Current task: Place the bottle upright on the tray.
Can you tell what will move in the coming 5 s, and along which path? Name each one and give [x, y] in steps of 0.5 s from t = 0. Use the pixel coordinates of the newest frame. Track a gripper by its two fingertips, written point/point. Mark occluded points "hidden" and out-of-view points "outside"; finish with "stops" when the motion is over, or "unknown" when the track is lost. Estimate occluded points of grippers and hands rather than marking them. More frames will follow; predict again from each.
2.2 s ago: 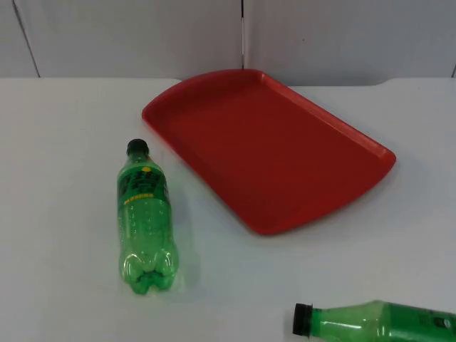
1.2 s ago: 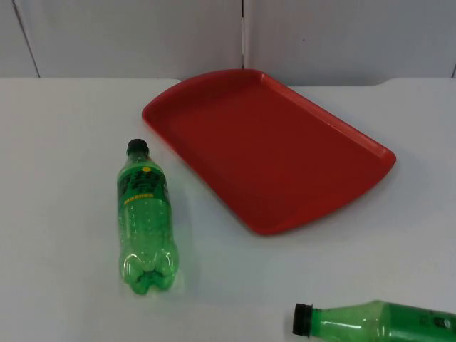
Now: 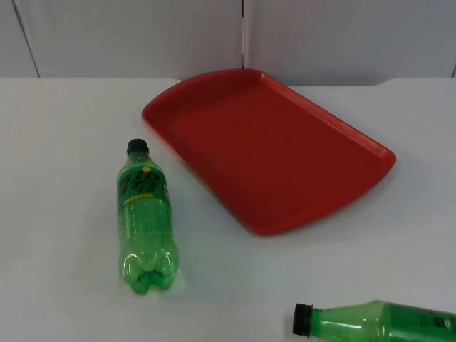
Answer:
green plastic soda bottle: [145, 217] [145, 217] [145, 217] [145, 217] [145, 217] [145, 217] [145, 217] [144, 198] [144, 108] [144, 54] hidden
robot's left gripper: outside outside [17, 89]/[90, 74] [84, 122]/[152, 104] [91, 168]/[158, 152] [108, 201]/[170, 186] [115, 213]/[175, 199] [133, 214]/[165, 206] [136, 158]/[168, 149] outside outside

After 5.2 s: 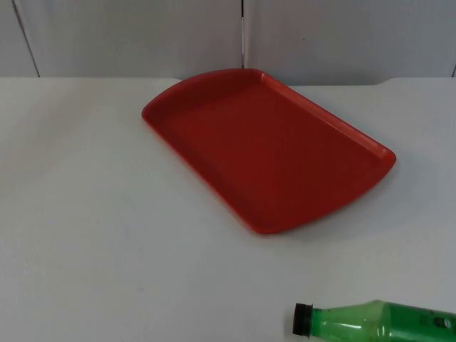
green plastic soda bottle: hidden hidden [222, 6] [227, 23] [233, 51] [234, 62] [234, 71] [240, 76] stops
robot's left gripper: outside outside outside outside [232, 25]/[257, 33] [232, 42]/[256, 50] [232, 50]/[256, 59] [236, 56]/[260, 65] [237, 55]/[270, 70] [232, 55]/[276, 75] [222, 61]/[267, 82]

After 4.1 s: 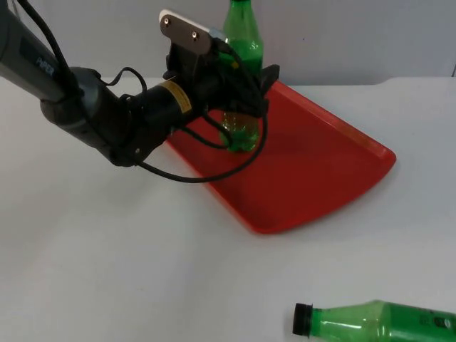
robot's left gripper: [237, 55]/[271, 70] [228, 61]/[273, 81] [220, 68]/[265, 89] [203, 91]/[250, 109] [174, 85]/[226, 104] [93, 19]/[163, 32] outside [46, 12]/[131, 25] outside/[81, 56] outside outside

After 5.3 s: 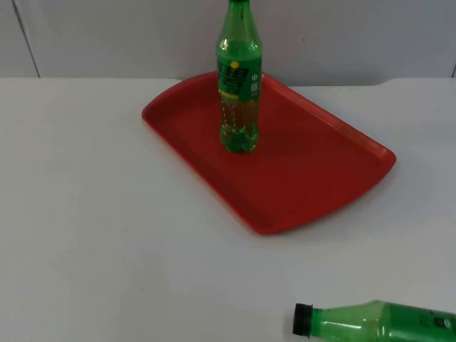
robot's right gripper: outside outside outside outside outside outside outside outside outside [450, 307]/[455, 230] outside/[413, 262]

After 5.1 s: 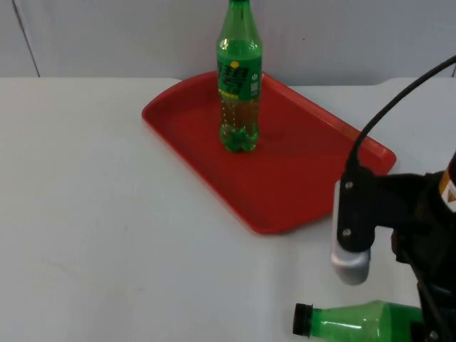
green plastic soda bottle: [398, 326] [398, 326] [398, 329] [399, 324] [392, 211] [383, 70] [406, 16] [429, 18] [408, 25] [372, 63] [334, 78]
robot's right gripper: outside/[410, 270] outside/[394, 303] outside/[394, 323] outside/[401, 340] [313, 155]/[328, 119] outside outside outside outside [348, 33]/[382, 25] [311, 58]/[341, 51]

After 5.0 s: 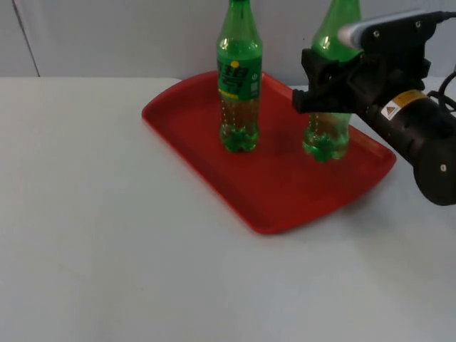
green plastic soda bottle: [334, 78] [344, 83] [350, 86] [350, 88] [350, 88] [354, 89] stops
robot's right gripper: [311, 58]/[341, 51] [323, 67]/[352, 62] [330, 66]/[359, 62] [328, 74]/[358, 68] [328, 74]/[358, 68] [326, 85]/[383, 77] [330, 109]/[388, 96] [354, 125]/[417, 110] [362, 154]/[423, 133] [389, 179]/[447, 151] [441, 131]/outside

